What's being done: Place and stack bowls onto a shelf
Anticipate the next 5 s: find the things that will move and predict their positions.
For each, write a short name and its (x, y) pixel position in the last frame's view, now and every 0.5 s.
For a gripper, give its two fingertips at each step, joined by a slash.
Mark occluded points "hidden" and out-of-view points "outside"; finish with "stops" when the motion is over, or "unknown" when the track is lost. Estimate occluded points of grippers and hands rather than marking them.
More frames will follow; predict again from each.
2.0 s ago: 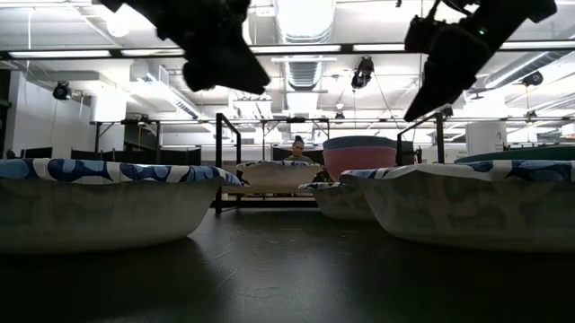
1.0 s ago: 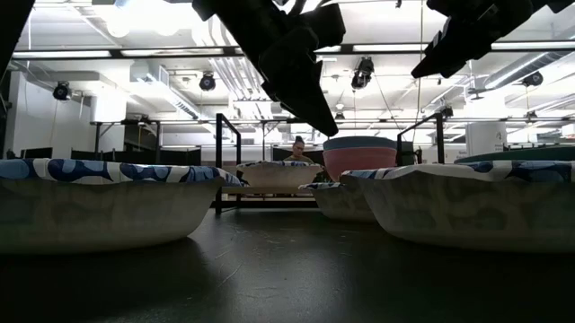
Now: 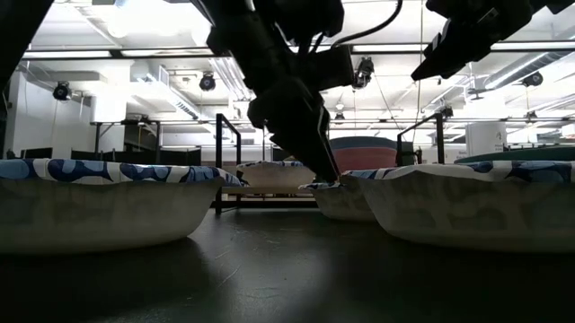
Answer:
blue-patterned white paper bowl: (367, 201) (351, 199) (336, 196) (324, 129) (282, 89) (277, 126) (277, 147) (278, 153) (278, 153) (278, 157) (279, 163)
left gripper: (331, 184)/(340, 179) (329, 191)/(335, 185) (327, 193)/(332, 187) (308, 96)/(312, 91) (280, 74)/(283, 69) (282, 109)/(284, 104) (283, 121)/(286, 117) (285, 108)/(289, 105) (281, 113)/(284, 110) (278, 123)/(280, 120) (278, 125)/(280, 122)

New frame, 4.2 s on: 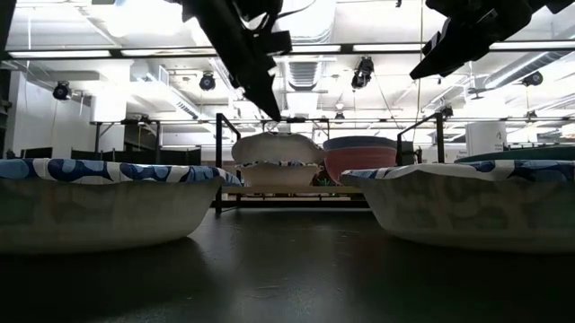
blue-patterned white paper bowl: (278, 153) (278, 159) (279, 165) (279, 170) stops
green bowl: (532, 185) (532, 185) (532, 185) (532, 185) (532, 185) (532, 185) (530, 185) (519, 185) (508, 186) (449, 142) (359, 68)
left gripper: (278, 122)/(280, 119) (278, 124)/(280, 121) (278, 126)/(280, 123) (278, 128)/(280, 125) (263, 93)/(268, 89) (240, 96)/(245, 92) (216, 93)/(221, 89) (216, 93)/(221, 89) (216, 93)/(220, 89) (218, 90)/(222, 86) (223, 86)/(226, 81)
right gripper: (414, 80)/(410, 74) (414, 79)/(409, 74) (413, 78)/(408, 73) (412, 77)/(408, 72) (408, 77)/(403, 72) (418, 108)/(412, 104) (437, 116)/(429, 114) (450, 138)/(444, 135) (464, 160)/(459, 157) (435, 116)/(431, 113) (378, 28)/(374, 26)

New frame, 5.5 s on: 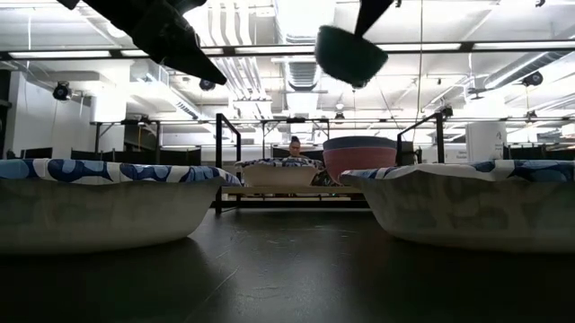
green bowl: (350, 57) (354, 110) (357, 132) (358, 137) (358, 140) (358, 141) (359, 147) stops
left gripper: (223, 85)/(226, 81) (221, 87)/(226, 82) (221, 87)/(226, 83) (221, 87)/(226, 83) (221, 87)/(226, 83) (221, 87)/(226, 83) (221, 87)/(226, 83) (223, 87)/(227, 83) (222, 121)/(227, 115) (209, 110)/(213, 100) (137, 175)/(155, 171)
right gripper: (358, 38)/(357, 35) (361, 92)/(360, 90) (363, 112)/(362, 109) (348, 107)/(345, 104) (337, 119)/(333, 116) (357, 118)/(353, 114) (367, 122)/(363, 118) (367, 90)/(363, 86) (390, 82)/(386, 76) (411, 51)/(408, 46) (416, 57)/(412, 52)

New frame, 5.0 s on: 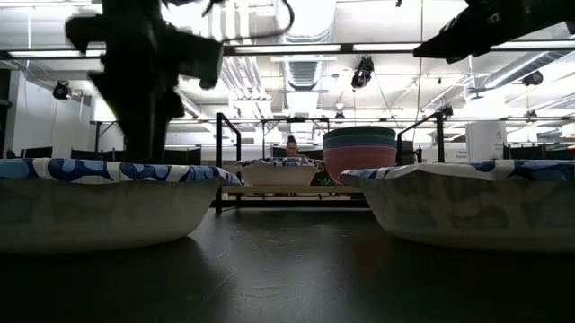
blue-patterned white paper bowl: (88, 205) (91, 205) (201, 129) (266, 106) (276, 120) (272, 134) (273, 147) (273, 157) stops
left gripper: (137, 175)/(155, 171) (133, 199)/(141, 196) (212, 115)/(217, 110) (251, 93)/(254, 89) (256, 105)/(259, 101) (257, 111)/(260, 107) (255, 107)/(262, 105) (254, 105)/(262, 104) (252, 105)/(257, 103) (257, 130)/(262, 128) (263, 134)/(267, 132)

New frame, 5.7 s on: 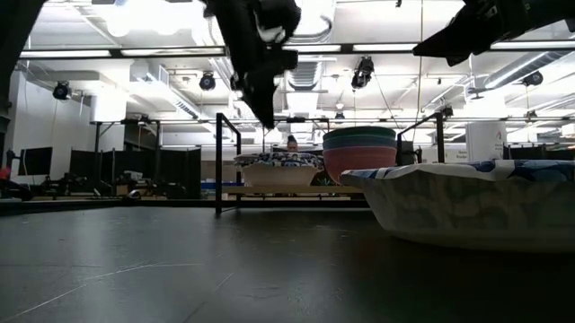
red bowl: hidden hidden hidden hidden hidden hidden (566, 11) (349, 48) (353, 100) (351, 112) (359, 135)
left gripper: (270, 130)/(274, 127) (264, 84)/(268, 80) (233, 48)/(237, 41) (226, 53)/(230, 47) (219, 59)/(224, 53) (218, 61)/(223, 54) (214, 68)/(217, 62) stops
right gripper: (415, 57)/(411, 51) (417, 71)/(414, 65) (418, 88)/(414, 83) outside outside outside outside (394, 52)/(382, 46) (386, 95)/(377, 91) (383, 105)/(376, 102) (381, 118)/(375, 118)

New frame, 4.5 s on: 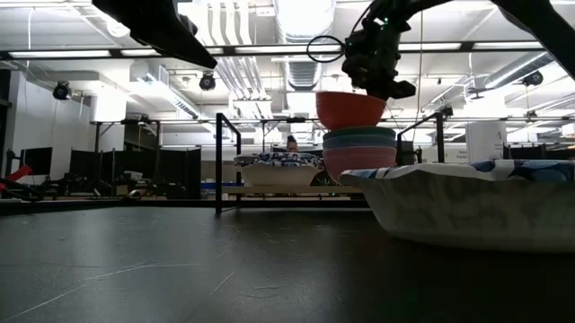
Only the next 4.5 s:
red bowl: (351, 112) (359, 135) stops
left gripper: (213, 69)/(217, 63) (213, 69)/(217, 63) (213, 69)/(217, 63) (213, 69)/(217, 63) (213, 69)/(217, 63) (213, 69)/(217, 63) (213, 69)/(217, 63) (213, 69)/(217, 63) (228, 58)/(232, 51) (242, 48)/(246, 40)
right gripper: (383, 105)/(376, 102) (381, 118)/(375, 118) (380, 114)/(372, 112) (379, 116)/(376, 114) (373, 117)/(369, 115) (367, 117)/(362, 115) (351, 121)/(346, 119) (320, 129)/(316, 127) (339, 103)/(335, 100) (358, 77)/(355, 73)

